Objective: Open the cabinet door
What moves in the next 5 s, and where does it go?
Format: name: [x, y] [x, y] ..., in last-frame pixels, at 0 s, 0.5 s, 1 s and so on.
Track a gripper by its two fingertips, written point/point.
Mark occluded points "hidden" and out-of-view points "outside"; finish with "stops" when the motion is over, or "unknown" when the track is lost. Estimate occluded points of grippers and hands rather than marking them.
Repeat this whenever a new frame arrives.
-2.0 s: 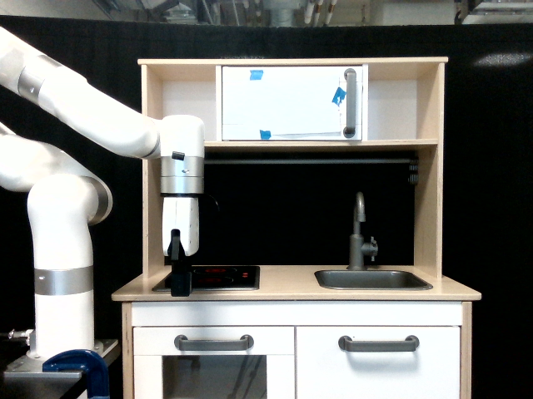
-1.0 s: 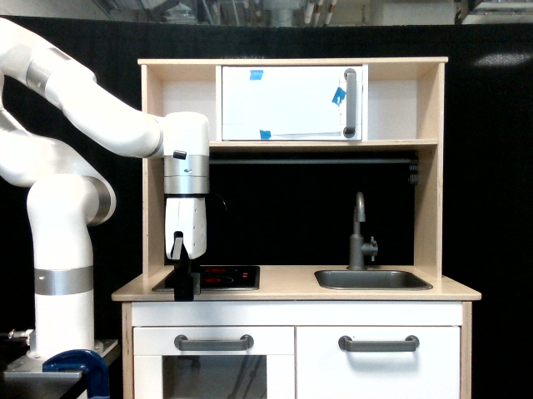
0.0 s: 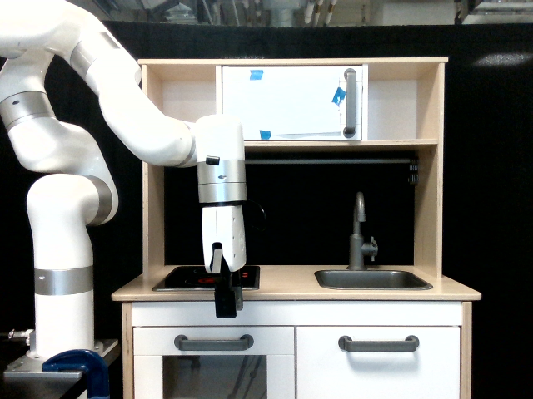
gripper: [237, 299]/[225, 310] [291, 294]/[283, 304] [320, 285]/[319, 298] [350, 278]/[358, 293] [373, 273]/[389, 293] [373, 272]/[396, 300] [369, 273]/[386, 305] [365, 276]/[378, 310] [365, 277]/[377, 312] [365, 281]/[378, 315] [366, 281]/[379, 317]

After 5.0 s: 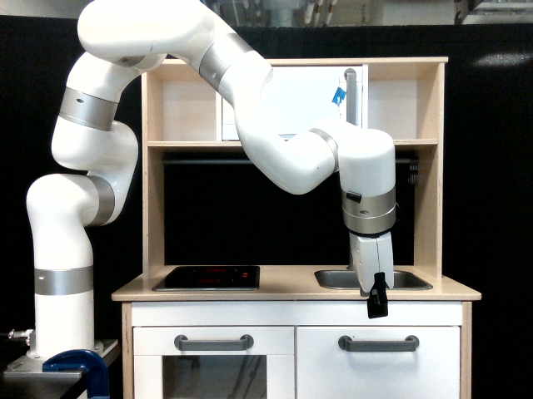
gripper: [366, 281]/[379, 317] [364, 283]/[380, 318] [364, 290]/[380, 326] [361, 292]/[376, 326] [357, 310]/[372, 345] [362, 317]/[377, 352] [363, 322]/[378, 357] [363, 325]/[378, 360] [359, 332]/[373, 367] [361, 335]/[375, 371] [369, 336]/[384, 372]

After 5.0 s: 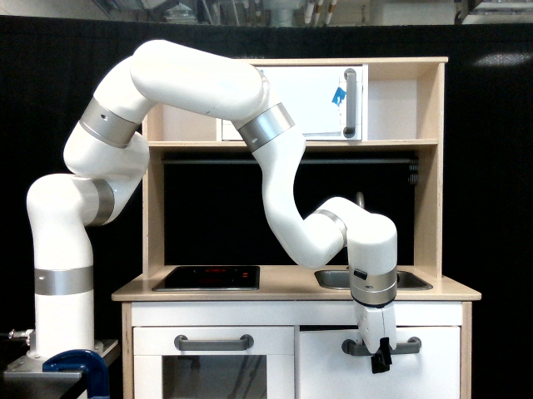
white cabinet door with gray handle: [380, 364] [381, 365] [384, 366] [387, 367] [396, 368] [401, 369] stops
gripper: [369, 336]/[384, 372] [375, 335]/[391, 372] [378, 336]/[394, 373] [387, 339]/[405, 377] [400, 342]/[419, 381] [408, 345]/[428, 385] [414, 347]/[435, 388] [416, 348]/[437, 389] [415, 346]/[436, 386] [413, 337]/[434, 377] [413, 308]/[434, 345]

